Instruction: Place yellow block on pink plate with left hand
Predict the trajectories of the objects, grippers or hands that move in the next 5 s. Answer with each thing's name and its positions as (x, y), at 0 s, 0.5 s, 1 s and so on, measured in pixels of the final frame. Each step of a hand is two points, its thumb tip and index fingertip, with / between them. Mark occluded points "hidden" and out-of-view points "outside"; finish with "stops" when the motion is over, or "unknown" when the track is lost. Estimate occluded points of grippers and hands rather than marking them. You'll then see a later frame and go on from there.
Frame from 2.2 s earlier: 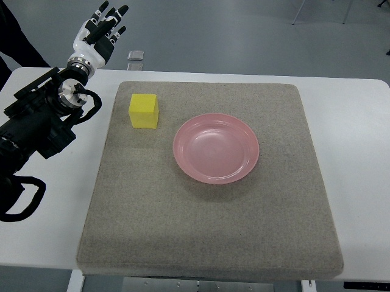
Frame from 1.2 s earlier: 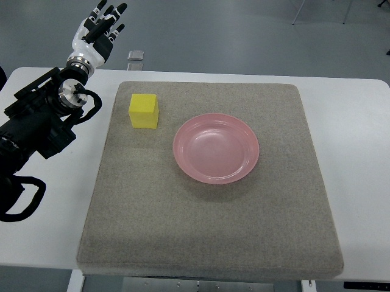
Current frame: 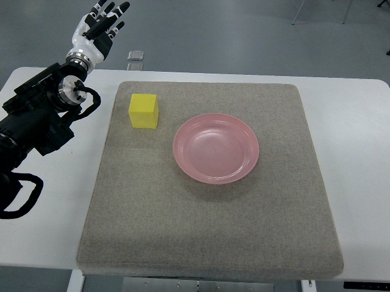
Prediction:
yellow block: (144, 111) (144, 111) (144, 111) (144, 111) (144, 111) (144, 111) (144, 112) (160, 109) (181, 105) (210, 112) (222, 132)
black and white robot hand: (129, 3)/(106, 0) (155, 10)/(135, 0) (165, 51)/(163, 14) (157, 80)/(166, 37) (146, 102)/(162, 63) (135, 124)/(159, 88) (136, 126)/(158, 97) (154, 121)/(173, 94) (174, 115)/(191, 87) (203, 121)/(220, 93) (216, 139)/(235, 115)

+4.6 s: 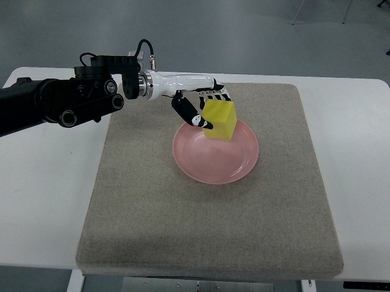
yellow block: (219, 119) (223, 135) (220, 139) (224, 139) stops
black and white robot hand: (212, 128)/(230, 100) (216, 142)/(236, 118) (213, 147)/(233, 124) (202, 149)/(238, 112) (165, 117)/(190, 76) (144, 95)/(157, 49) (137, 81)/(133, 40) (136, 69)/(120, 32) (140, 53)/(119, 22) (134, 37)/(110, 16) (123, 32)/(98, 19)

